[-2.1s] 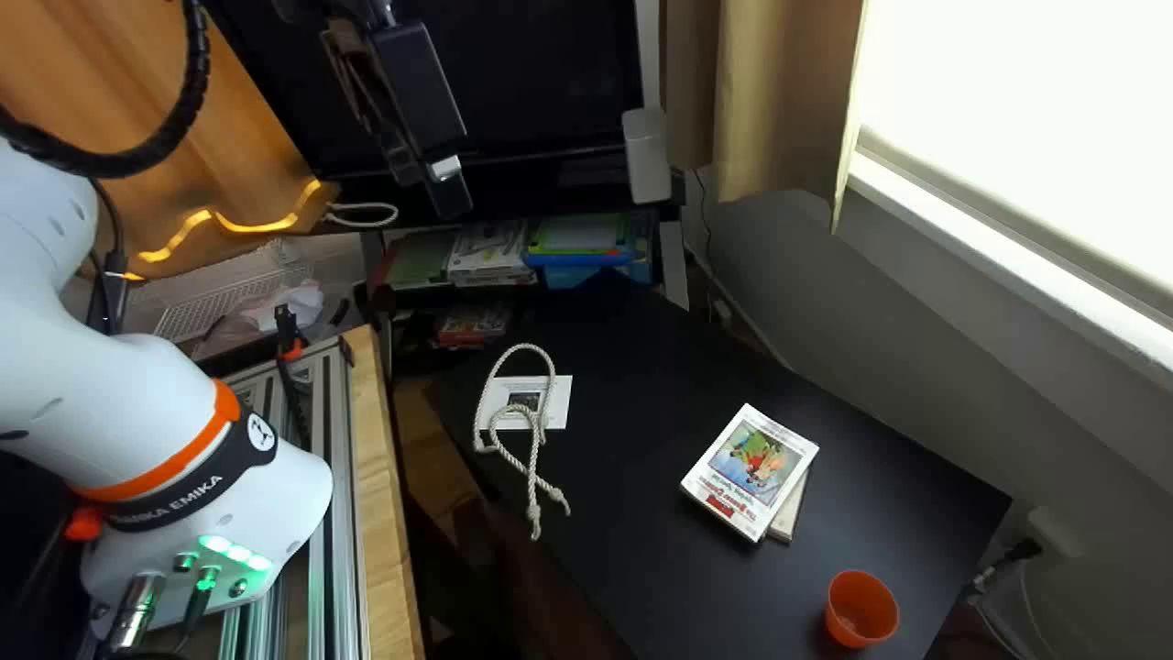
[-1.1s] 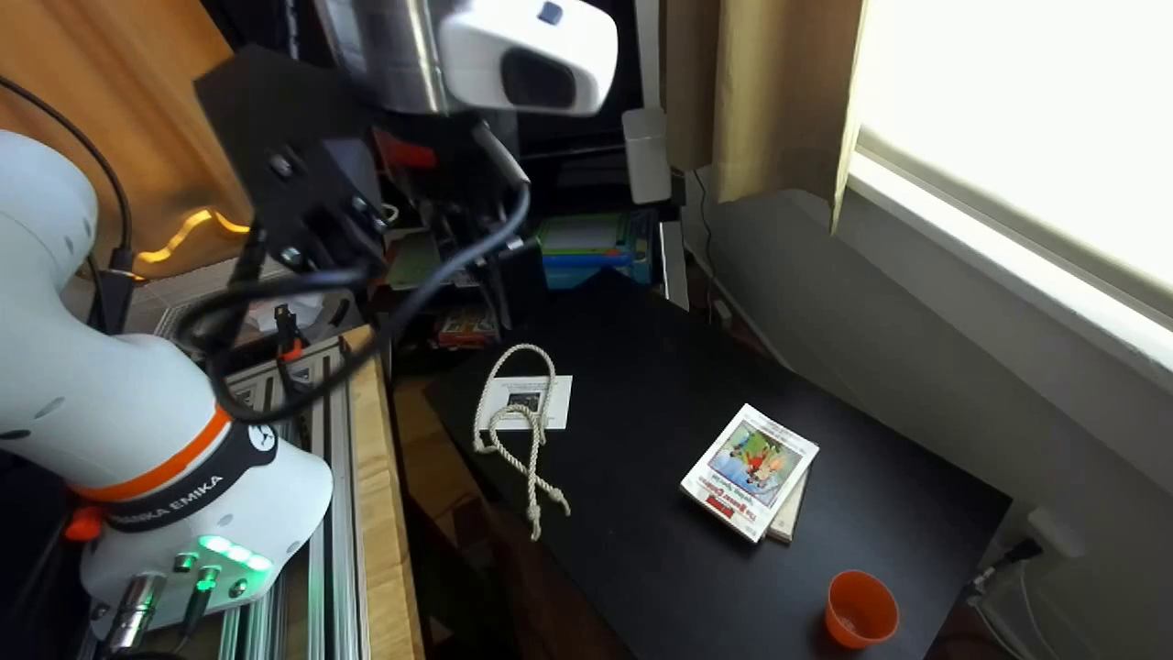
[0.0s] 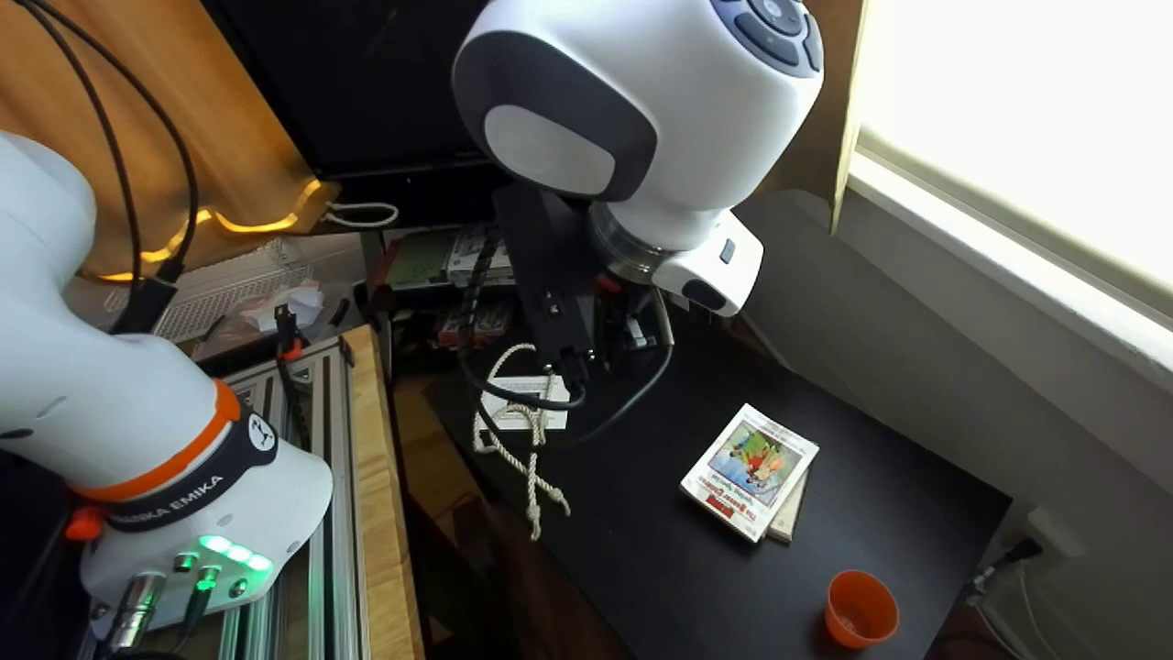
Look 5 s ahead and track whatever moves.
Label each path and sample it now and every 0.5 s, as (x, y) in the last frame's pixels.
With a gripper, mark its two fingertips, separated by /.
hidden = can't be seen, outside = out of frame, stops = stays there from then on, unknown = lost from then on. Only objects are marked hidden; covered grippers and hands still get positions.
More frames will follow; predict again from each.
gripper: (602, 364)/(577, 293) (619, 399)/(602, 325) (641, 479)/(625, 405) (658, 505)/(644, 435) (673, 511)/(660, 441) (701, 548)/(688, 479) (722, 566)/(707, 500) (739, 556)/(726, 494) (744, 549)/(734, 498) (748, 537)/(742, 504) (743, 532)/(743, 532)

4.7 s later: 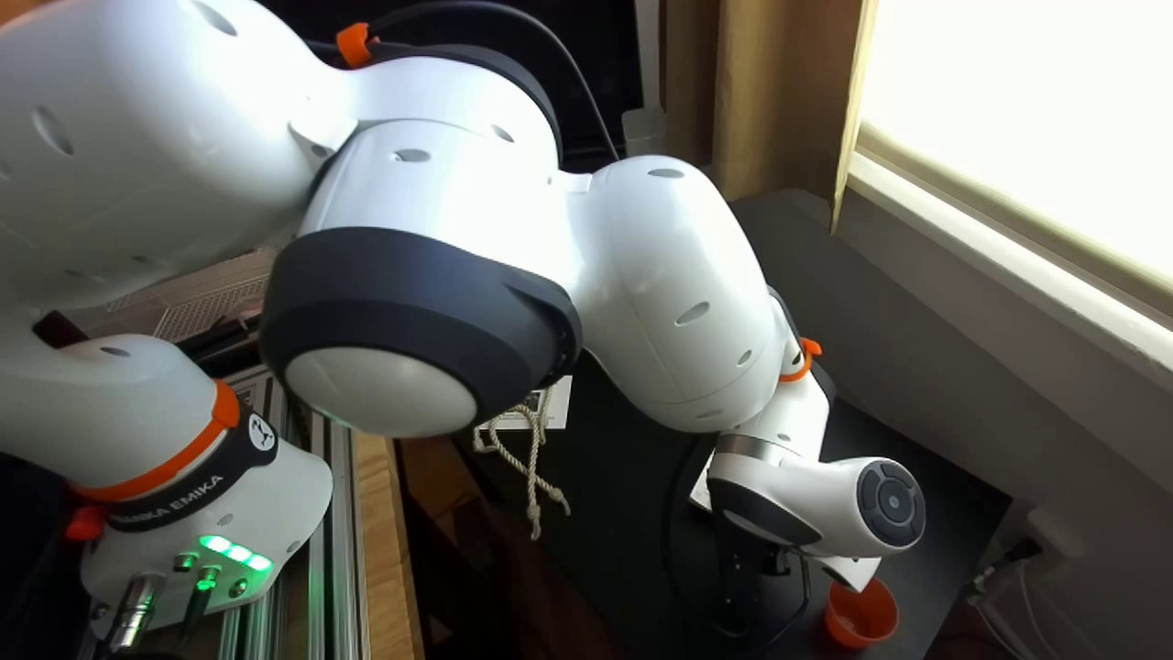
white illustrated paperback book: (757, 478) (753, 472) (748, 464) (733, 446) (725, 434) (721, 425) (720, 424) (720, 424) (720, 424) (717, 426) (700, 429)
gripper: (748, 536)/(744, 515) (743, 530)/(743, 530) (734, 518)/(734, 518) (707, 493)/(707, 493) (687, 473)/(687, 473) (673, 463)/(673, 463) (718, 454)/(703, 428) (715, 425)/(711, 418) (692, 424)/(691, 424) (678, 433)/(678, 432) (648, 433)/(648, 432)

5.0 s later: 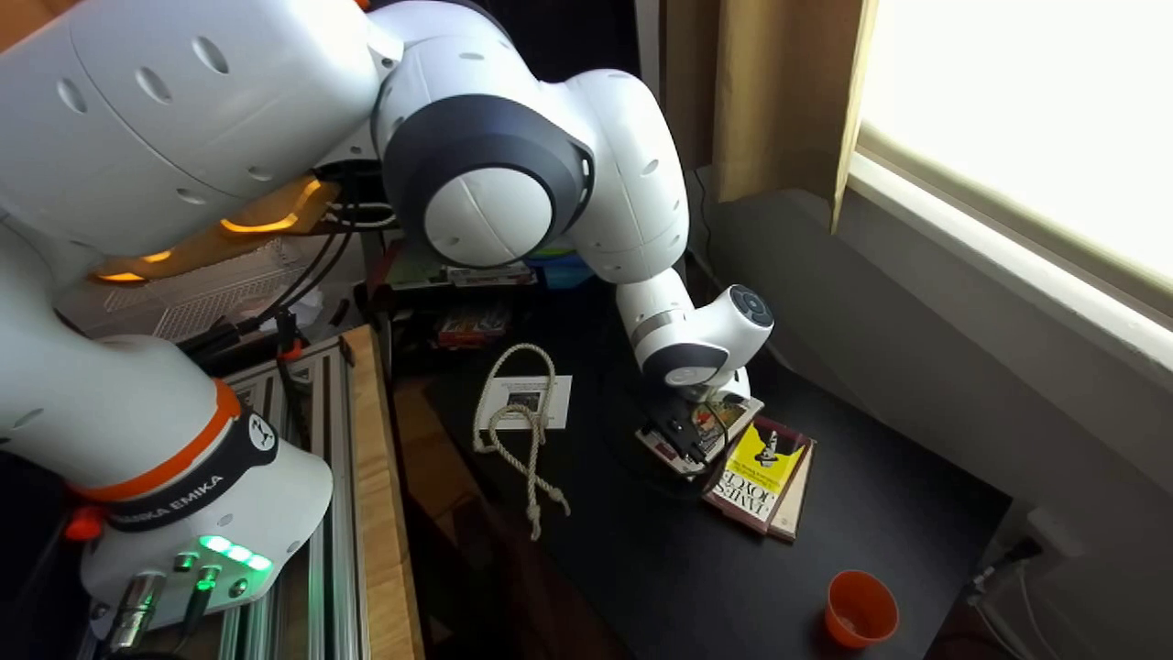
gripper: (648, 433)/(648, 432) (626, 436)/(626, 436) (651, 421)/(642, 413) (702, 450)/(670, 414) (737, 522)/(705, 463) (737, 552)/(707, 491) (750, 554)/(721, 492) (756, 554)/(731, 493) (760, 551)/(740, 492) (763, 540)/(751, 500) (764, 530)/(757, 508)

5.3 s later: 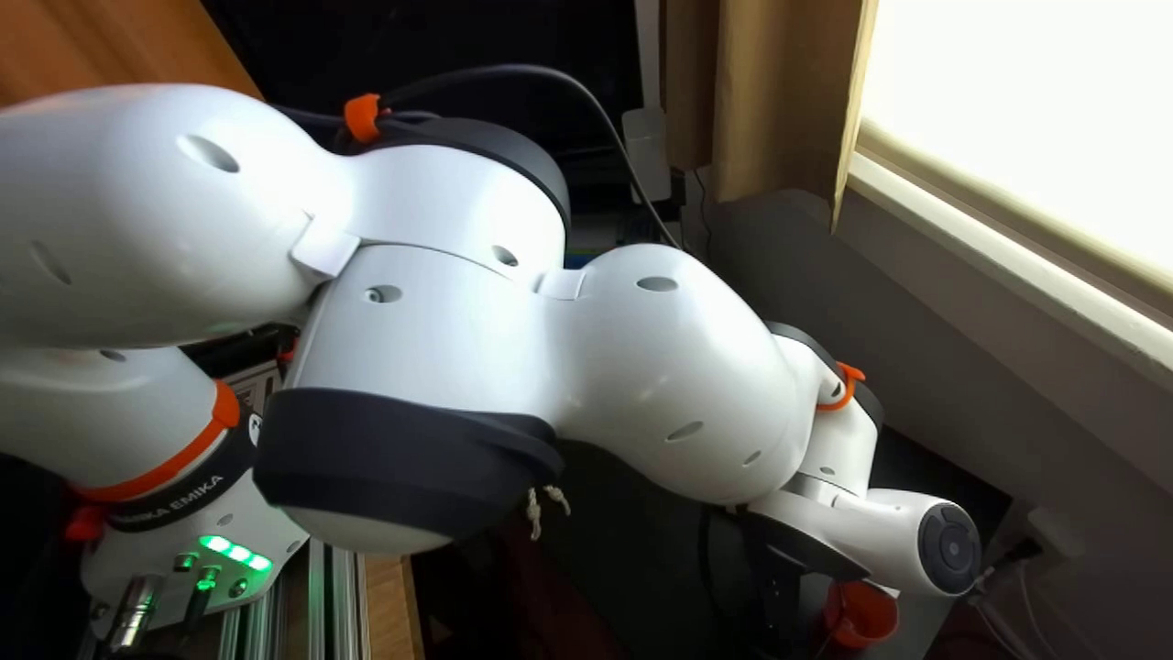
yellow and maroon James Joyce book: hidden hidden (759, 460) (762, 445) (761, 440) (760, 438) (759, 436) stops
gripper: (763, 528)/(758, 510) (766, 525)/(762, 509) (762, 509)/(757, 494) (752, 480)/(748, 465) (739, 457)/(737, 441) (779, 473)/(765, 426) (791, 452)/(768, 401) (799, 450)/(771, 402) (809, 450)/(778, 404) (792, 450)/(761, 405) (788, 449)/(756, 405)

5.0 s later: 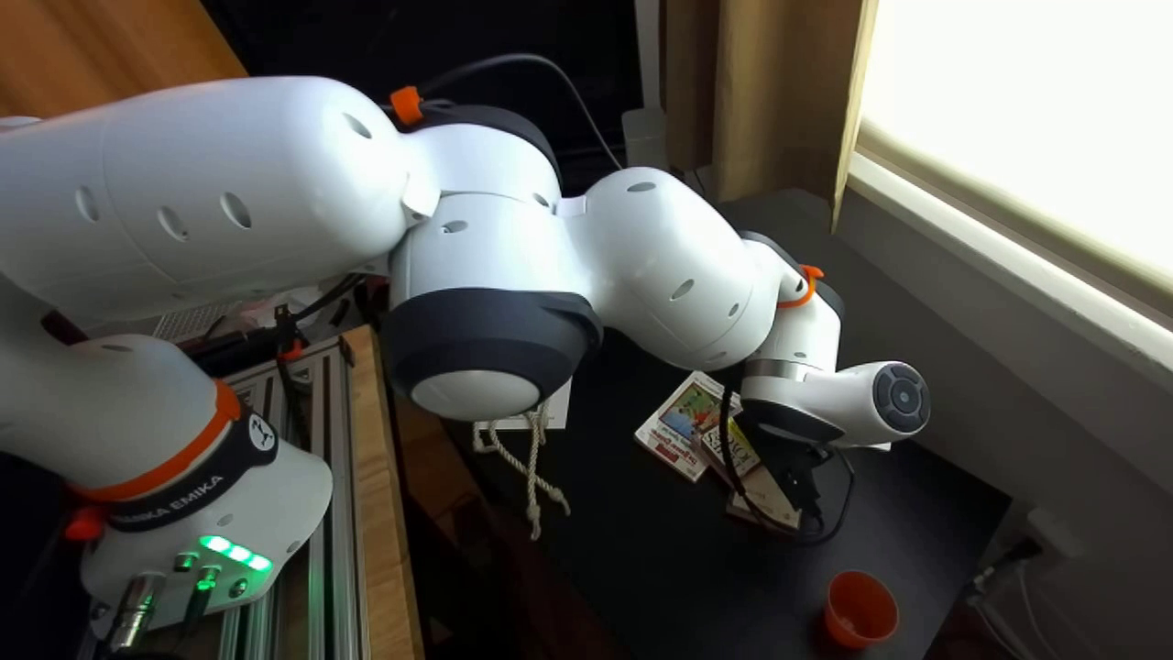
yellow and maroon James Joyce book: (751, 431) (734, 419) (725, 414) (718, 410) (712, 407) stops
gripper: (788, 449)/(756, 405) (767, 446)/(735, 404) (758, 447)/(725, 407) (752, 445)/(719, 408) (746, 439)/(712, 403) (735, 428)/(699, 395) (750, 429)/(711, 398) (758, 423)/(718, 391) (738, 409)/(707, 384) (698, 397)/(691, 390) (687, 403)/(686, 403)

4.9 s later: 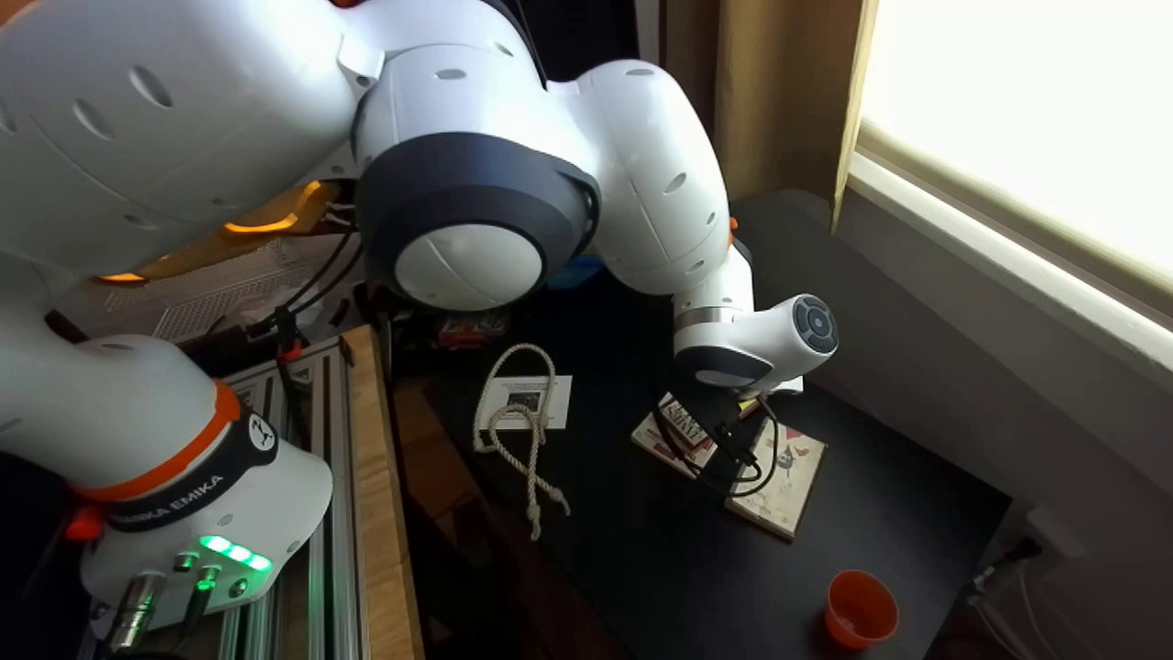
gripper: (689, 401)/(689, 401) (679, 400)/(678, 400) (673, 405)/(672, 405) (667, 410)/(667, 410) (654, 422)/(654, 422) (657, 418)/(656, 416) (707, 408)/(698, 394) (760, 446)/(726, 410) (770, 463)/(723, 432) (781, 473)/(729, 451) (785, 482)/(740, 467)

